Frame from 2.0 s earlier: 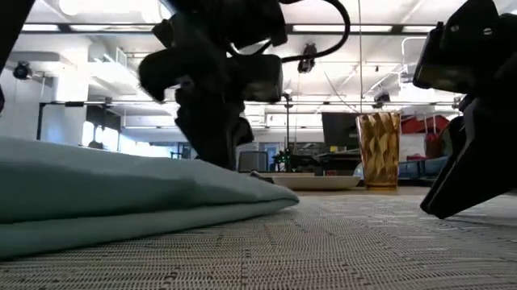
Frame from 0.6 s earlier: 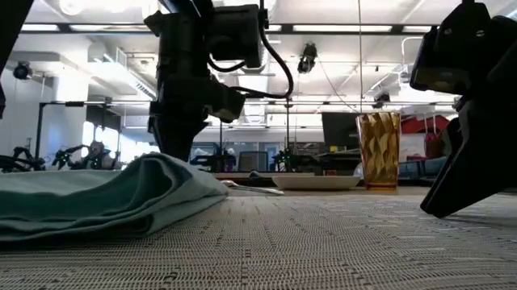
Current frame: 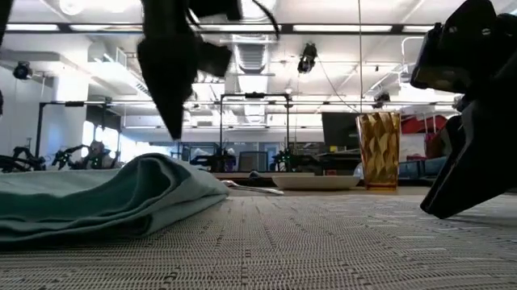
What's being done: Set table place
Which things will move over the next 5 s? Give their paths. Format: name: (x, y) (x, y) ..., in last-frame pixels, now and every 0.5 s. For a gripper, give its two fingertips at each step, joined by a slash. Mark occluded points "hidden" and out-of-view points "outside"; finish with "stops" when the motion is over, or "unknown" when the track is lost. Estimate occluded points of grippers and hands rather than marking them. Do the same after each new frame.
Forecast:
teal cloth napkin: (97, 199) (90, 201) (99, 204) (103, 205) (100, 204) (93, 201) (90, 201) (83, 201) (81, 201) (79, 206) (75, 210)
grey woven placemat: (263, 227) (268, 228) (278, 228) (284, 229) (284, 229) (284, 229) (284, 229) (280, 230) (276, 230) stops
left gripper: (174, 139)/(179, 138) (47, 182)/(63, 179) (39, 189)/(58, 185) (34, 193)/(55, 188) (40, 189)/(59, 185) (59, 180)/(72, 177) (82, 174)/(88, 171) (113, 162)/(122, 158) (86, 195)/(99, 190) (93, 184)/(103, 179) (98, 183)/(107, 178)
right gripper: (441, 217)/(422, 208) (441, 221)/(420, 209) (366, 198)/(353, 189) (294, 194)/(287, 187) (229, 215)/(222, 207) (225, 216)/(219, 208) (308, 197)/(300, 191) (304, 199)/(295, 193) (209, 170)/(203, 163) (102, 178)/(97, 169) (113, 203)/(108, 195)

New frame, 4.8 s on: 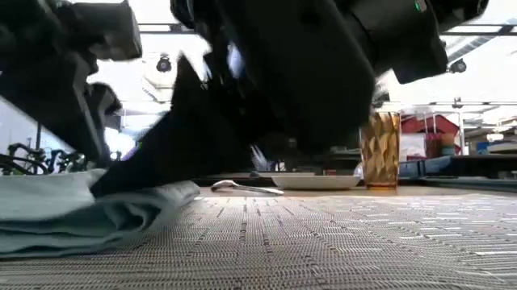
left gripper: (102, 167)/(109, 162) (93, 206)/(104, 201) (82, 182)/(92, 178) (57, 168)/(69, 164) (53, 197)/(72, 192) (42, 197)/(66, 192) (41, 198)/(64, 193) (43, 199)/(62, 194) (44, 199)/(62, 194) (44, 199)/(62, 194) (73, 193)/(87, 189)
right gripper: (96, 197)/(90, 189) (139, 211)/(133, 203) (185, 198)/(179, 191) (261, 192)/(254, 185) (272, 211)/(263, 203) (277, 214)/(267, 206) stops

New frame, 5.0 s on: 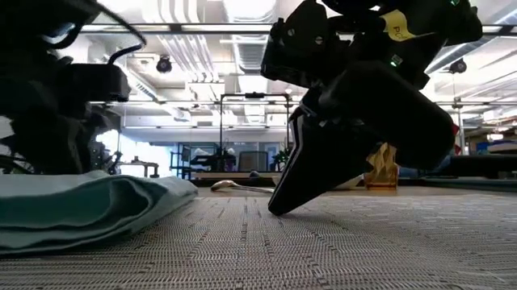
teal cloth napkin: (78, 210) (82, 209) (82, 209) (82, 209) (86, 193) (142, 120) (224, 134) (215, 137) (206, 141) (256, 121) (335, 117)
left gripper: (73, 193)/(87, 189) (87, 188)/(99, 185) (44, 201)/(49, 181) (0, 213)/(0, 177) (0, 201)/(0, 193) outside (210, 0)/(220, 0) (201, 0)/(211, 0) (192, 0)/(202, 0) (204, 0)/(214, 0) (191, 5)/(218, 0)
right gripper: (278, 215)/(268, 207) (279, 215)/(269, 207) (295, 191)/(286, 184) (312, 168)/(302, 162) (330, 184)/(317, 175) outside outside outside (183, 61)/(220, 90) (290, 47)/(306, 59) (362, 30)/(368, 31)

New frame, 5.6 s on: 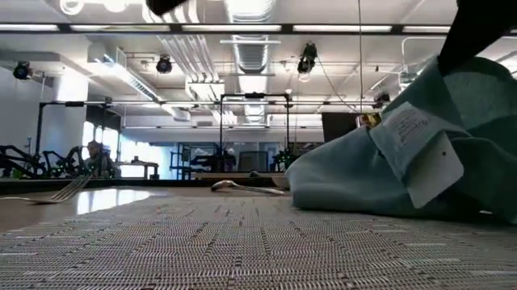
teal cloth napkin: (424, 157) (424, 157) (423, 156) (420, 153) (421, 151) stops
left gripper: (157, 14)/(214, 0) (347, 99)/(358, 86) (498, 171)/(473, 158) (494, 189)/(473, 177) (497, 188)/(481, 173) (487, 197)/(483, 163) (461, 139)/(459, 113) (418, 80)/(437, 63) (400, 70)/(442, 53) (398, 75)/(452, 57) (388, 88)/(442, 77)
right gripper: (444, 74)/(439, 63) (447, 72)/(441, 62) (446, 69)/(441, 59) (436, 58)/(430, 50) (424, 53)/(418, 45) (414, 52)/(408, 43) (409, 51)/(403, 43) (398, 48)/(393, 39) (392, 46)/(387, 38) stops

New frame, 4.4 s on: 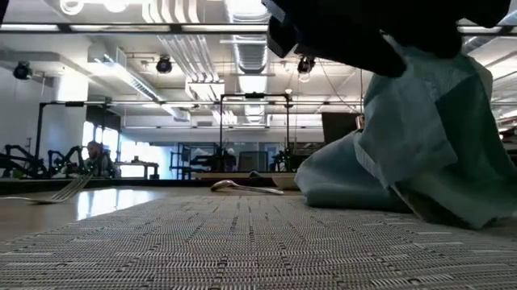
left gripper: (400, 74)/(454, 55) (391, 79)/(446, 64) (374, 126)/(424, 127) (380, 142)/(384, 130) (436, 89)/(488, 81) (459, 100)/(489, 98) (376, 183)/(383, 175) (331, 140)/(340, 134) (361, 145)/(373, 138) (382, 159)/(392, 150) (401, 186)/(411, 178)

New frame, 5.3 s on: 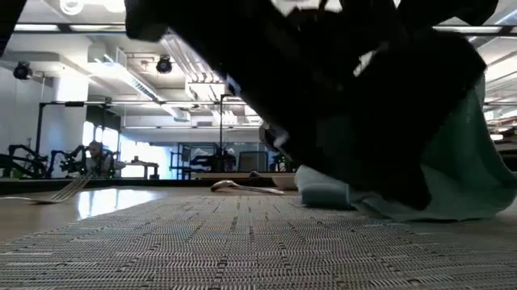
teal cloth napkin: (414, 143) (415, 143) (419, 138) (425, 140) (426, 147) (422, 153) (420, 157) (421, 157) (423, 158) (427, 159) (430, 160)
left gripper: (420, 209)/(429, 199) (406, 209)/(417, 201) (406, 142)/(417, 133) (403, 108)/(416, 99) (404, 102)/(417, 93) (408, 100)/(421, 90) (413, 97)/(426, 87) (414, 93)/(428, 84) (411, 92)/(425, 83) (405, 91)/(418, 82) (399, 91)/(411, 82)
right gripper: (390, 45)/(385, 37) (388, 44)/(383, 36) (387, 44)/(382, 36) (441, 45)/(430, 40) (463, 69)/(451, 62) (441, 106)/(432, 93) (428, 124)/(420, 111) (460, 110)/(450, 103) (496, 95)/(480, 88) (503, 81)/(485, 71) (511, 68)/(490, 54)

